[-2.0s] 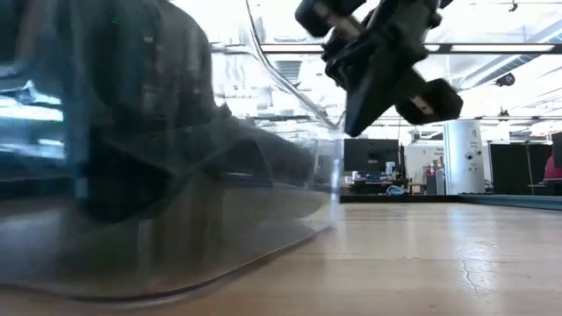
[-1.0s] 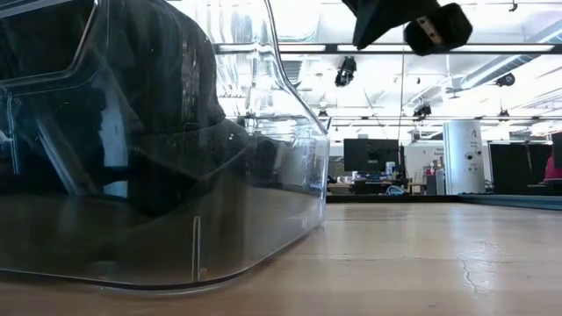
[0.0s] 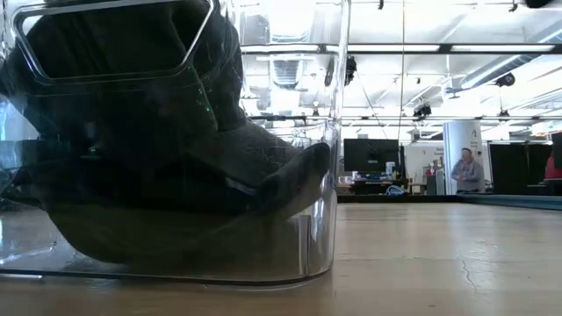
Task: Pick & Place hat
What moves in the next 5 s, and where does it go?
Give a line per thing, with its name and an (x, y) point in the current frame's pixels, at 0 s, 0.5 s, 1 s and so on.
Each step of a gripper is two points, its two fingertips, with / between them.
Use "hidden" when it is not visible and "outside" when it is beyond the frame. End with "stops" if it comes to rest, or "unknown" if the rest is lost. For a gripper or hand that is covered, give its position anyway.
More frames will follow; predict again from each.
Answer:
clear plastic bin holding black caps: (162, 130) (159, 133) (168, 142) (193, 145) (217, 148) (236, 151) (241, 152) (241, 152) (244, 153) stops
blue-gray baseball cap: hidden hidden (4, 218) (36, 201) (52, 193) (49, 174) (60, 178) (72, 167) (75, 138) (69, 114) (61, 90)
robot's right gripper: outside (299, 25)/(300, 26) (333, 24)/(334, 24) (314, 31)/(321, 38) outside/(257, 123) (37, 72)/(154, 214) outside/(116, 218) (5, 64)/(115, 203) (5, 54)/(75, 145) outside outside

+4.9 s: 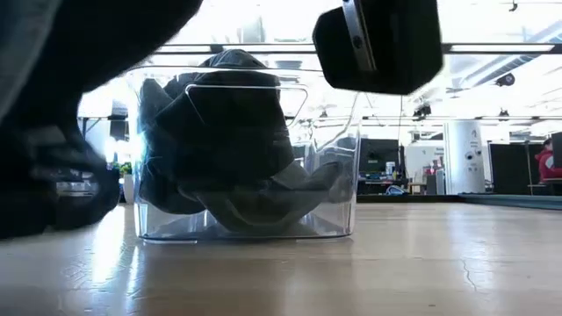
clear plastic bin holding black caps: (246, 154) (246, 154) (358, 162) (371, 161) (371, 161) (371, 161) (371, 161) (371, 161) (368, 161) (300, 161) (275, 161)
blue-gray baseball cap: (61, 101) (57, 46) (215, 25) (276, 83) (268, 120) (261, 157) (259, 164) (259, 164) (259, 164) hidden hidden
robot's left gripper: outside outside outside outside (78, 18)/outside (73, 30)/(71, 8) (82, 25)/(80, 2) (91, 21)/outside (103, 56)/(106, 31) (122, 89)/(129, 70) (114, 52)/(118, 28)
robot's right gripper: outside outside outside (290, 39)/(290, 40) (274, 106)/(274, 106) (251, 149)/(253, 149) (251, 124)/(268, 125) (352, 103)/(367, 104) (408, 171)/(425, 172) (355, 169)/(370, 172) (363, 124)/(374, 129)

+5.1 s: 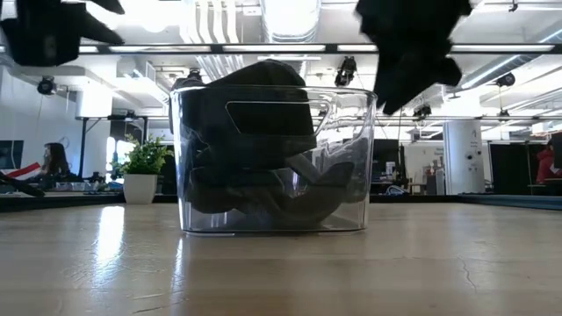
robot's left gripper: (119, 39)/(122, 14) outside outside (161, 15)/outside (145, 36)/(139, 18) (144, 49)/(136, 33) (151, 82)/(148, 72) (147, 96)/(140, 90) (144, 103)/(138, 95) stops
robot's right gripper: (373, 110)/(383, 116) outside/(418, 6) outside (436, 16)/(428, 36) (456, 24)/(444, 43) (456, 30)/(444, 47) stops

